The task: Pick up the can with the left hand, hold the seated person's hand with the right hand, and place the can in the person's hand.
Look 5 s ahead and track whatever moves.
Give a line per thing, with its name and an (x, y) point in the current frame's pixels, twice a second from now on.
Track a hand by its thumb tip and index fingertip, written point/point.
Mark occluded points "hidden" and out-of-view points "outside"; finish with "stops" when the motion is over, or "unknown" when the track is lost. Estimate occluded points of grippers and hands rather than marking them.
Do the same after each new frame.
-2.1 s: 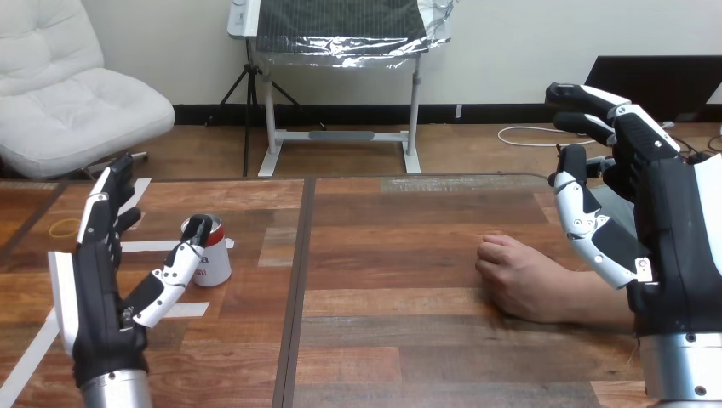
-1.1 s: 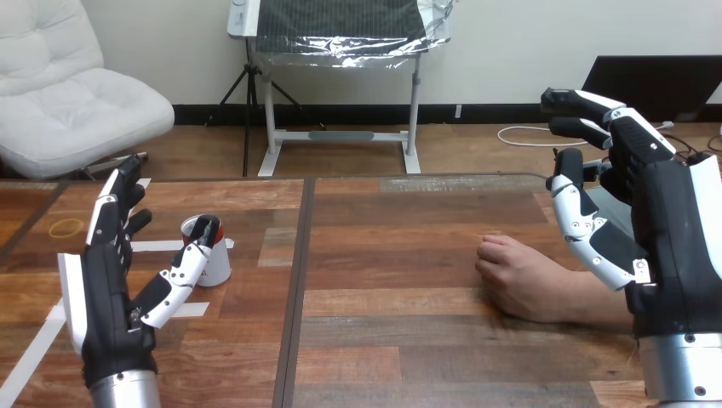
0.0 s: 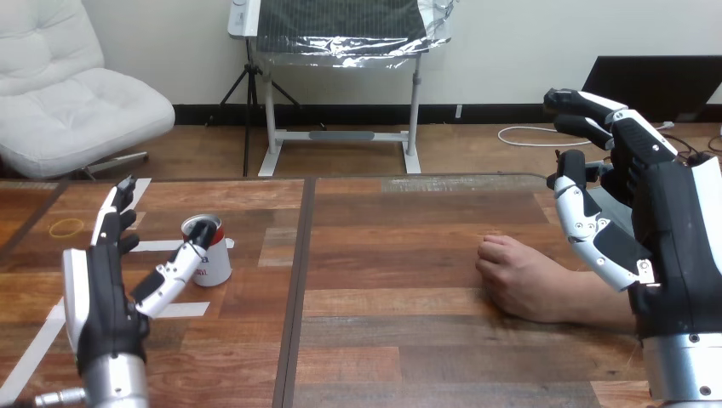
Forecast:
left robot hand: (211, 224)/(132, 178) (215, 211)/(141, 163) (223, 202)/(148, 154) (234, 204)/(160, 150) (245, 211)/(177, 153) (253, 214)/(187, 156) (262, 216)/(200, 156) (266, 230)/(210, 167) (263, 241)/(211, 175) (257, 256)/(214, 186) (256, 271)/(223, 201)
right robot hand: (572, 153)/(546, 100) (569, 156)/(543, 105) (567, 158)/(540, 108) (565, 159)/(537, 110) (564, 160)/(534, 116) (561, 160)/(527, 124) (560, 156)/(525, 121) stops

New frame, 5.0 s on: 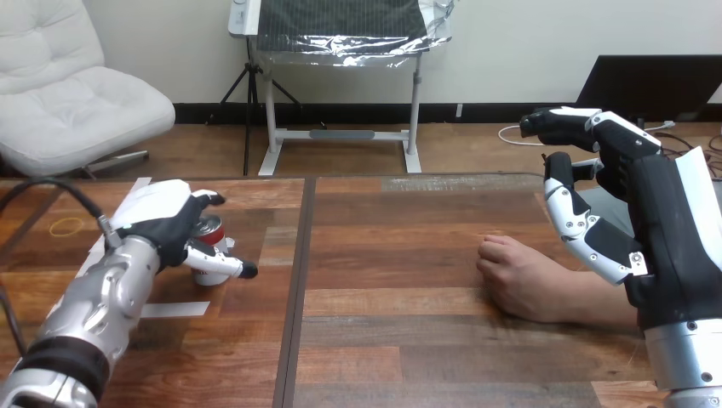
left robot hand: (256, 271)/(223, 201) (251, 275)/(227, 203) (245, 273)/(222, 208) (236, 268)/(213, 211) (232, 263)/(210, 209) (232, 261)/(210, 207) (233, 261)/(209, 207) (233, 261)/(209, 206) (232, 270)/(204, 212) (232, 276)/(202, 218) (238, 274)/(209, 218)
right robot hand: (557, 154)/(521, 125) (556, 155)/(520, 127) (555, 156)/(518, 128) (554, 156)/(517, 131) (552, 158)/(517, 133) (552, 159)/(517, 135) (551, 160)/(516, 136) (549, 161)/(516, 137) stops

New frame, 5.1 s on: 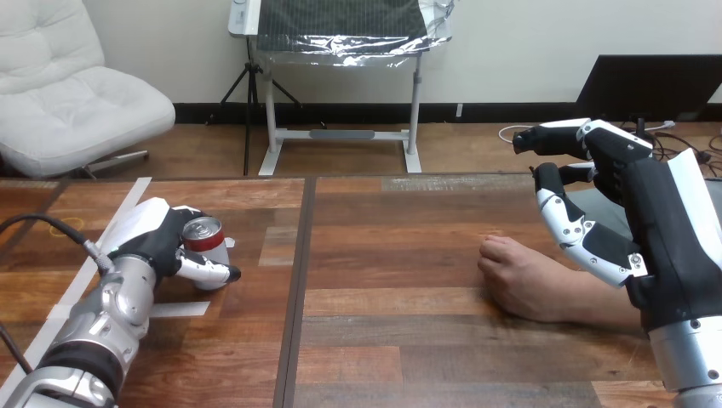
red and white can: (206, 254) (210, 254) (213, 256) (212, 263) (211, 269) (212, 269) (212, 269) (212, 269) (215, 270) (230, 264) (254, 253)
left robot hand: (239, 274)/(210, 219) (243, 273)/(218, 221) (245, 273)/(223, 222) (238, 271)/(215, 225) (242, 275)/(217, 231) (243, 276)/(217, 231) (243, 276)/(217, 231) (243, 276)/(218, 231) (245, 277)/(221, 232) (260, 272)/(237, 227) (282, 263)/(264, 217)

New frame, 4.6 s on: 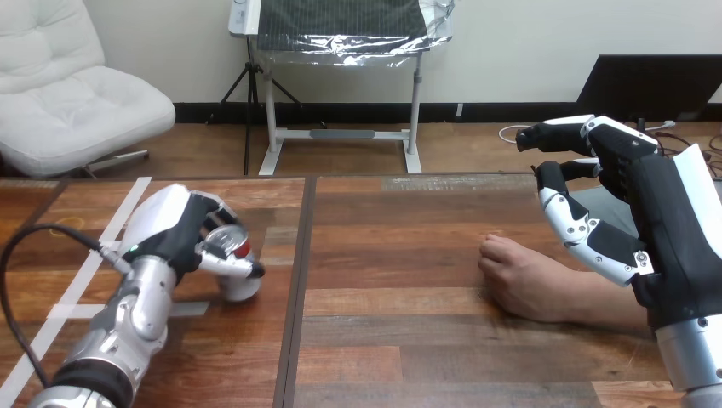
red and white can: (233, 263) (259, 251) (282, 241) (298, 237) (307, 215) (319, 208) (341, 201) (354, 192) stops
left robot hand: (263, 271)/(240, 225) (287, 262)/(270, 215) (310, 255)/(298, 207) (327, 252)/(315, 202) (336, 231)/(326, 180) (349, 225)/(337, 173) (370, 217)/(357, 166) (384, 210)/(372, 158) stops
right robot hand: (548, 163)/(518, 140) (547, 165)/(517, 140) (546, 166)/(516, 141) (543, 168)/(517, 139) (532, 184)/(523, 135) (527, 236)/(535, 150) (560, 286)/(560, 184) (607, 312)/(595, 211) (632, 325)/(612, 229) (639, 334)/(611, 246) (645, 339)/(614, 258)

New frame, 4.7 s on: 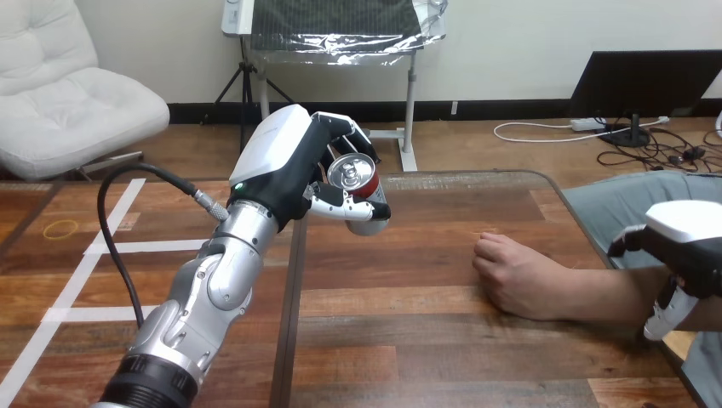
red and white can: (360, 194) (359, 194) (358, 195) (356, 195) (353, 195) (351, 196) (349, 202) (346, 210) (362, 210) (393, 210) (429, 211)
left robot hand: (389, 212)/(377, 160) (389, 212)/(376, 161) (388, 212)/(375, 161) (386, 212)/(374, 161) (383, 212)/(372, 161) (381, 213)/(370, 163) (378, 219)/(368, 170) (376, 225)/(365, 178) (390, 224)/(380, 177) (420, 227)/(412, 178) (457, 229)/(450, 179)
right robot hand: (642, 337)/(610, 254) (647, 340)/(616, 260) (651, 343)/(622, 267) (649, 343)/(621, 269) (639, 342)/(617, 268) (629, 340)/(613, 266) (624, 338)/(609, 264) (619, 332)/(606, 261) (614, 328)/(599, 256) (609, 323)/(591, 248) (597, 313)/(578, 239)
person's hand: (482, 234)/(481, 248) (482, 234)/(481, 248) (482, 234)/(481, 248) (481, 234)/(481, 248) (479, 234)/(480, 248) (478, 235)/(479, 250) (476, 235)/(476, 252) (470, 233)/(465, 247) (464, 224)/(432, 255) (468, 204)/(405, 269) (466, 186)/(385, 263)

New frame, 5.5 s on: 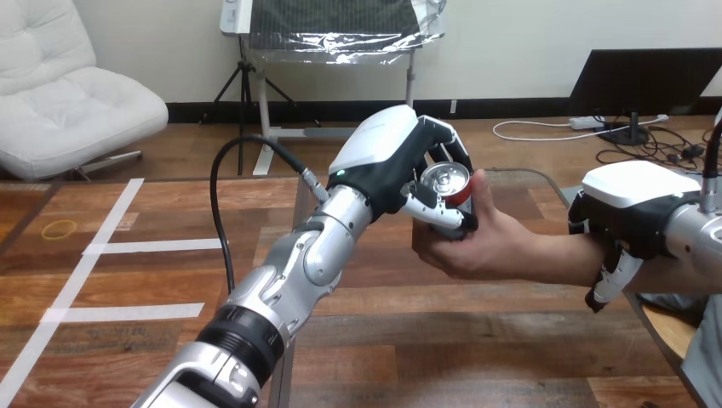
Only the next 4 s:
red and white can: (448, 201) (448, 197) (452, 196) (459, 194) (461, 192) (458, 193) (458, 189) (460, 187) (464, 189)
left robot hand: (476, 223)/(470, 172) (476, 220)/(472, 168) (483, 219)/(477, 166) (489, 218)/(484, 163) (489, 216)/(488, 160) (484, 219)/(494, 160) (469, 213)/(490, 146) (429, 197)/(447, 127) (376, 187)/(383, 119)
right robot hand: (592, 305)/(572, 232) (591, 302)/(571, 229) (592, 302)/(572, 229) (594, 302)/(574, 229) (595, 298)/(568, 228) (591, 284)/(554, 206) (601, 268)/(563, 176) (615, 260)/(582, 165) (612, 255)/(586, 159)
person's hand: (479, 171)/(415, 222) (478, 166)/(415, 218) (483, 165)/(420, 215) (489, 162)/(425, 214) (490, 160)/(427, 210) (487, 160)/(425, 210) (487, 156)/(425, 207) (488, 153)/(428, 202) (493, 157)/(433, 197)

